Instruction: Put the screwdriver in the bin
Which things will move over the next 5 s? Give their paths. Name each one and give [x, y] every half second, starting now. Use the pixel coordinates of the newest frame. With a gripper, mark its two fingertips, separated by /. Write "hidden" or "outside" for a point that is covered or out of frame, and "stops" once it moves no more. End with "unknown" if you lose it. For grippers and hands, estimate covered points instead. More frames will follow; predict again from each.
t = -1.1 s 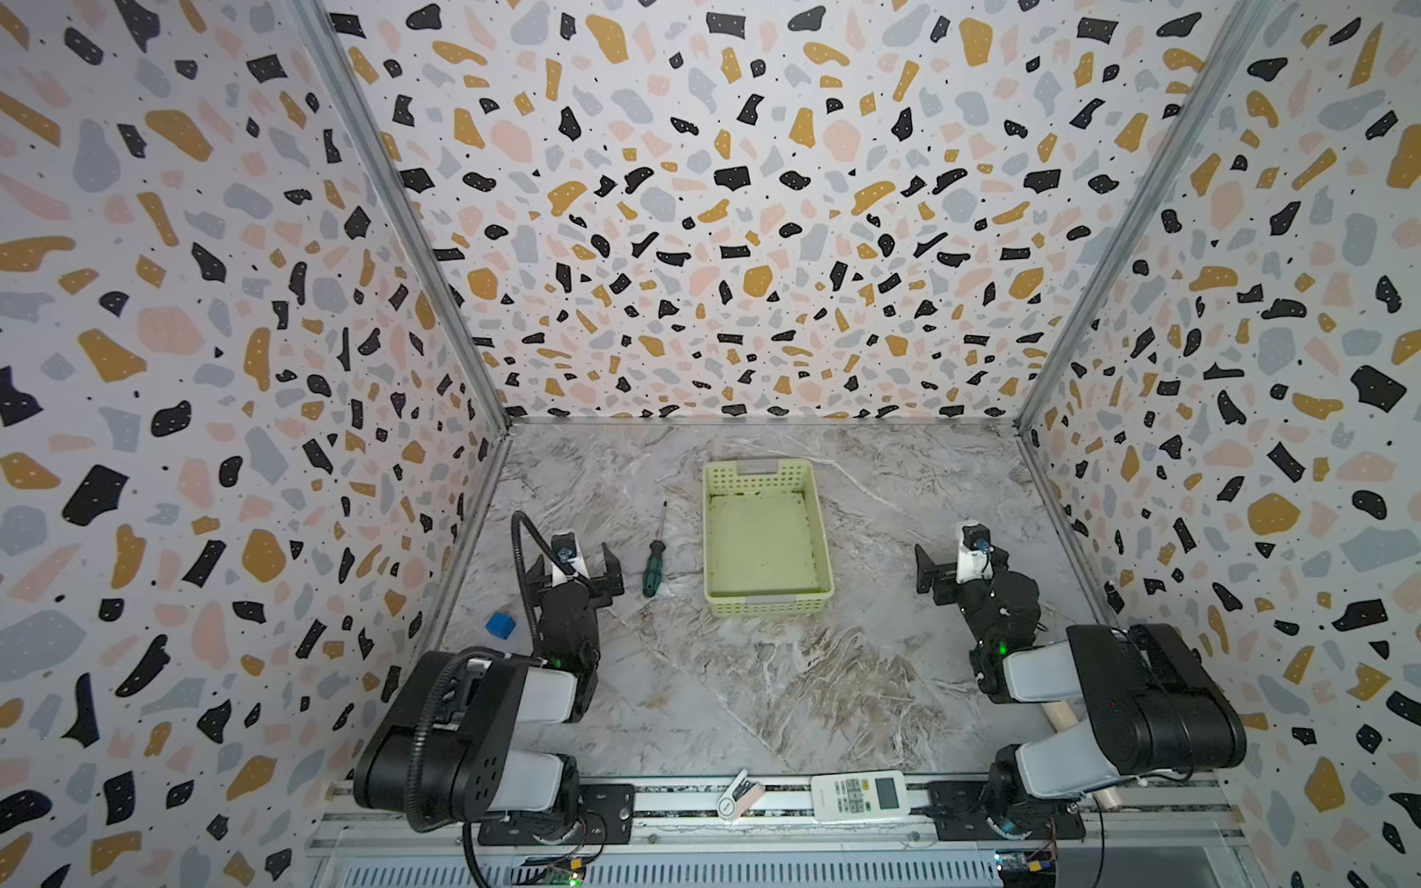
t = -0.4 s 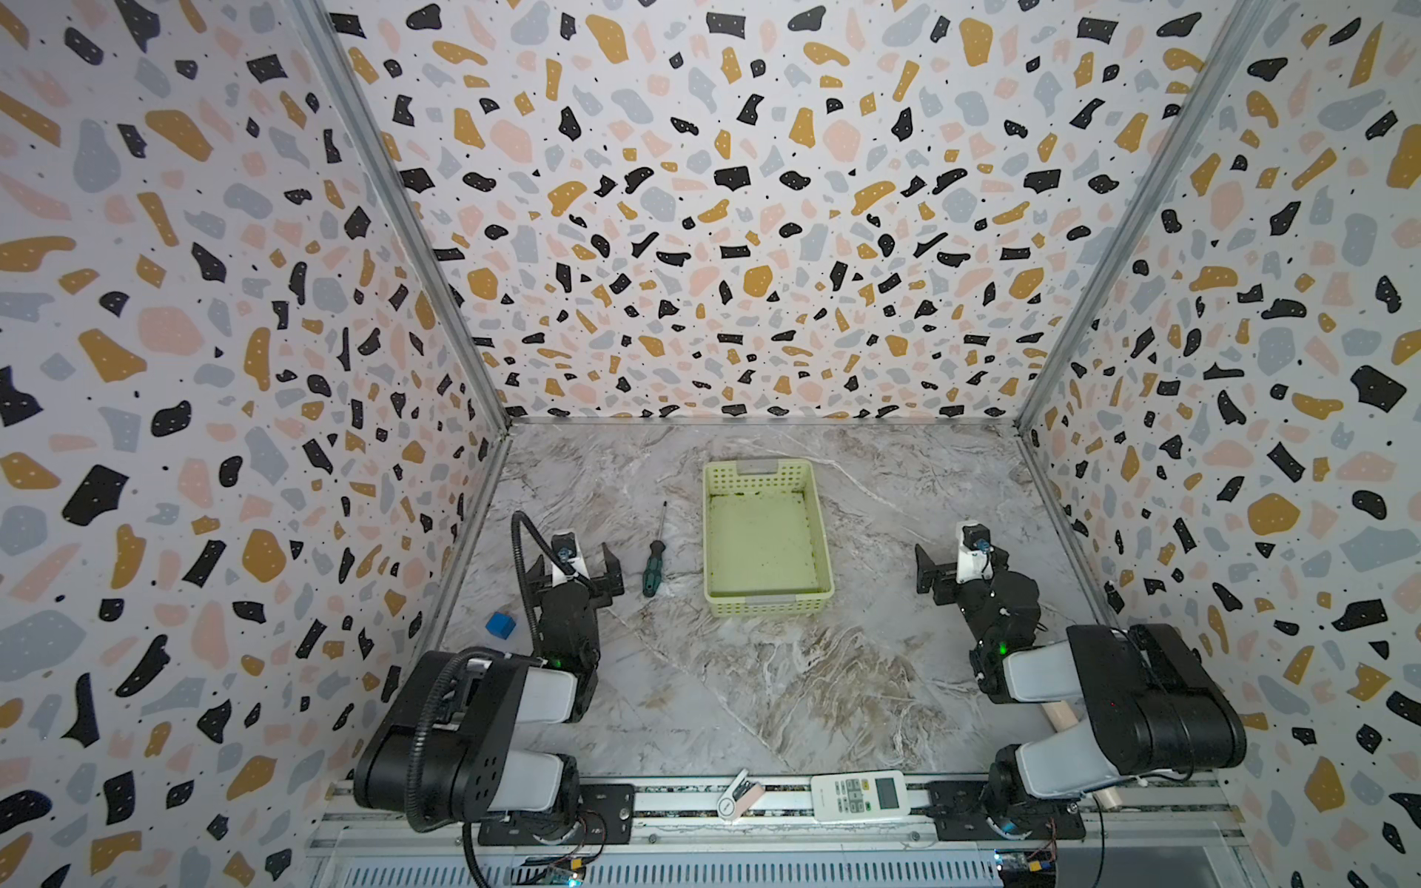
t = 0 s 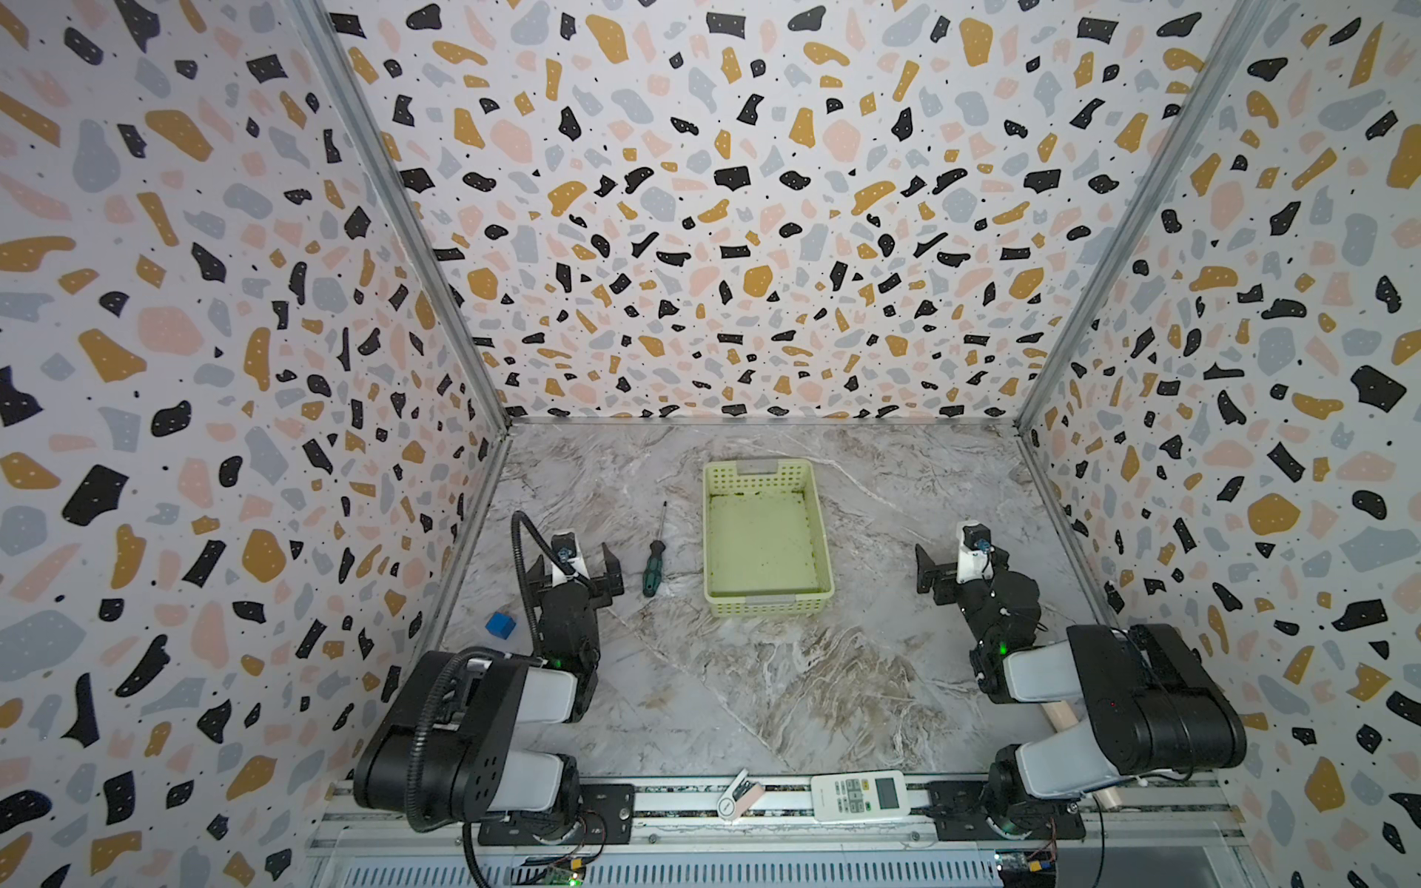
left gripper: [542, 553]/[604, 544] [525, 522]/[592, 506] [521, 491]/[588, 475] [576, 511]/[631, 507] [619, 547]/[659, 544] [634, 559]/[669, 557] [640, 567]/[673, 564] [644, 568]/[672, 567] [646, 568]/[668, 568] [646, 568]/[666, 568] [646, 557]/[666, 557]
right gripper: [917, 544]/[984, 544] [926, 532]/[993, 533] [944, 500]/[1011, 503] [937, 493]/[996, 495] [893, 520]/[944, 515] [888, 540]/[937, 536] stops

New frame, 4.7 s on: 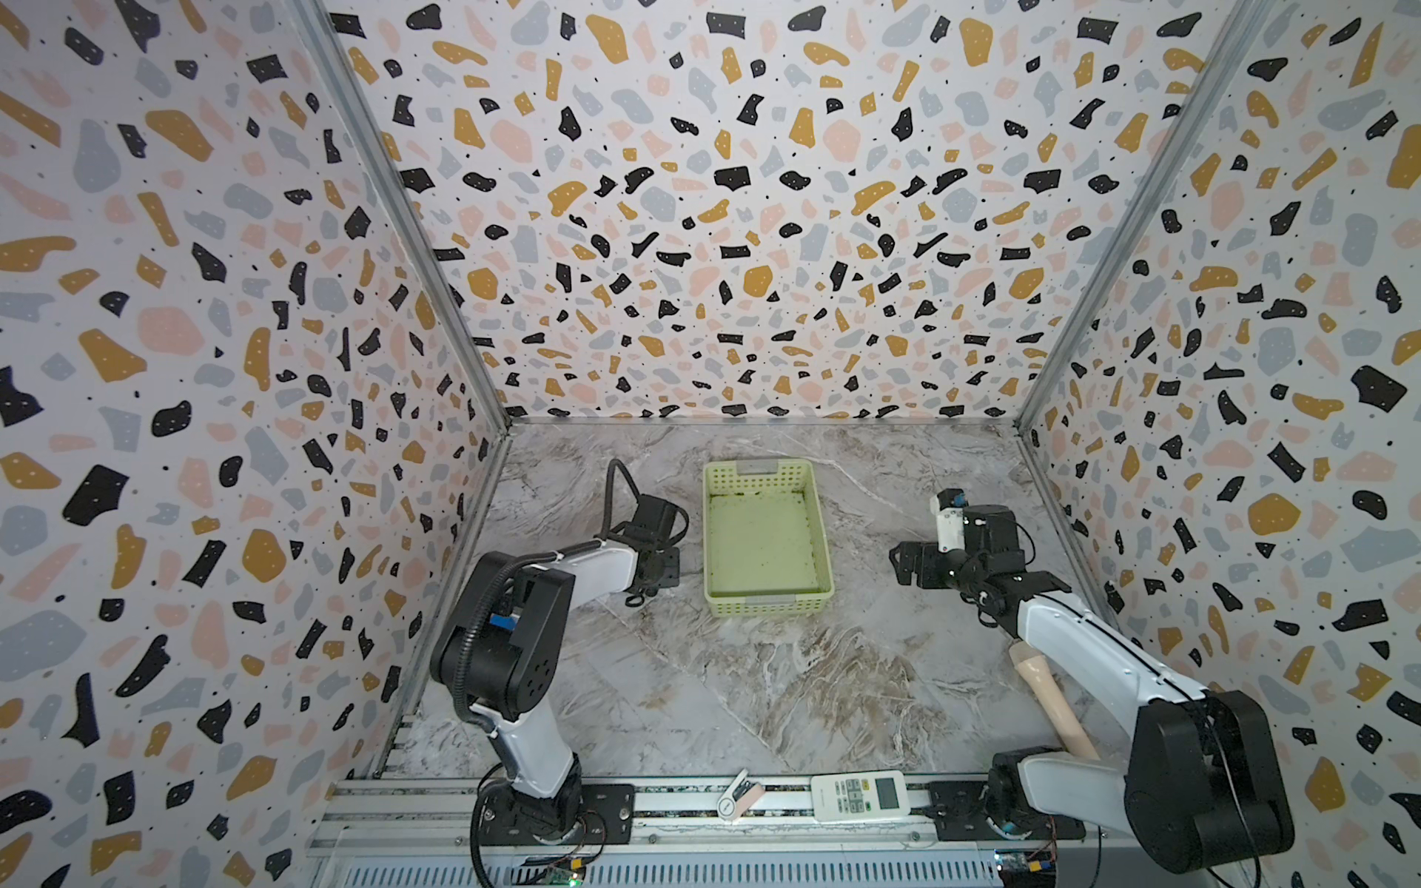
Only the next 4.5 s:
left gripper: [646, 568]/[666, 568] [646, 547]/[666, 547] [677, 519]/[695, 519] [748, 545]/[765, 545] [757, 552]/[775, 552] [753, 557]/[779, 557] [725, 490]/[776, 488] [577, 480]/[645, 465] [540, 556]/[602, 543] [542, 564]/[604, 555]
right gripper: [890, 551]/[939, 546] [892, 551]/[941, 546] [893, 548]/[944, 544] [900, 542]/[952, 540] [905, 544]/[956, 541] [906, 544]/[957, 542] [917, 537]/[968, 537] [934, 528]/[990, 530] [928, 555]/[990, 557] [921, 548]/[988, 548]

